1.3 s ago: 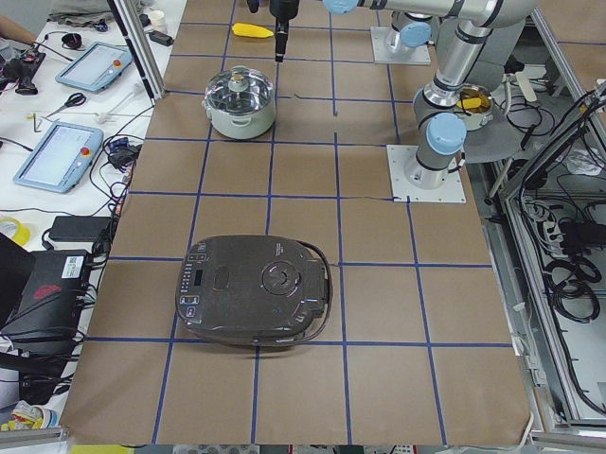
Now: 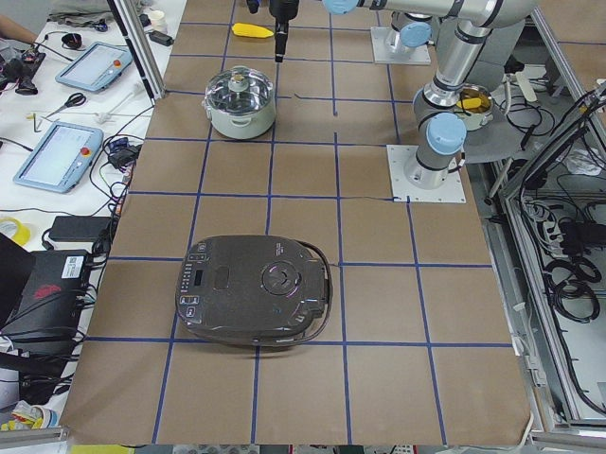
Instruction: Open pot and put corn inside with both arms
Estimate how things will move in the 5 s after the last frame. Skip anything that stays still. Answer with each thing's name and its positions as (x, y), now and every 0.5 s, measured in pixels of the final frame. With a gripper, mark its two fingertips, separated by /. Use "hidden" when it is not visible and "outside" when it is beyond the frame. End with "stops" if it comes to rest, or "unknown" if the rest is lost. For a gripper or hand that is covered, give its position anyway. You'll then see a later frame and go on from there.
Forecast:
black robot gripper: (279, 62)/(280, 55) (279, 62)/(280, 55) (279, 62)/(280, 55) (278, 62)/(279, 55) (278, 62)/(279, 55) (278, 62)/(279, 55) (268, 64)/(269, 56) (253, 67)/(254, 59) (238, 69)/(239, 61) (230, 78)/(231, 69) (229, 84)/(230, 75)

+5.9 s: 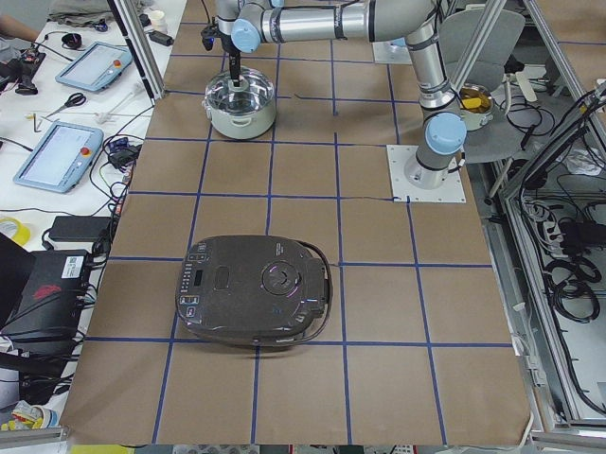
glass pot lid: (239, 89) (239, 89) (238, 89) (237, 91) (235, 94) (236, 97) (241, 102) (245, 111) (248, 122) (251, 137) (256, 159)
yellow corn cob: hidden hidden hidden hidden hidden hidden (235, 64) (236, 75) (238, 92) (239, 103) (239, 103)
black robot gripper: (236, 87)/(237, 78) (236, 87)/(237, 79) (237, 86)/(237, 80) (234, 88)/(234, 82) (231, 91)/(232, 84) (233, 95)/(234, 88) (238, 100)/(239, 93) (241, 108)/(242, 101) (244, 119)/(245, 111) (248, 134)/(248, 127) (252, 157)/(252, 150)

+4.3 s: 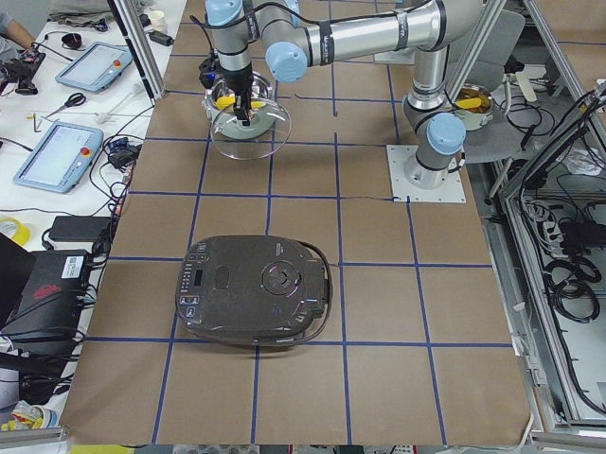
glass pot lid: (250, 129) (254, 151) (258, 173) (260, 186) (260, 188) stops
black robot gripper: (246, 126)/(246, 118) (251, 148)/(251, 141) (255, 171)/(255, 164) (257, 184)/(257, 177) (256, 187)/(257, 179) (255, 190)/(256, 181) (252, 164)/(253, 153) (253, 131)/(254, 120) (263, 113)/(264, 103) (273, 95)/(274, 86) (280, 81)/(281, 73)

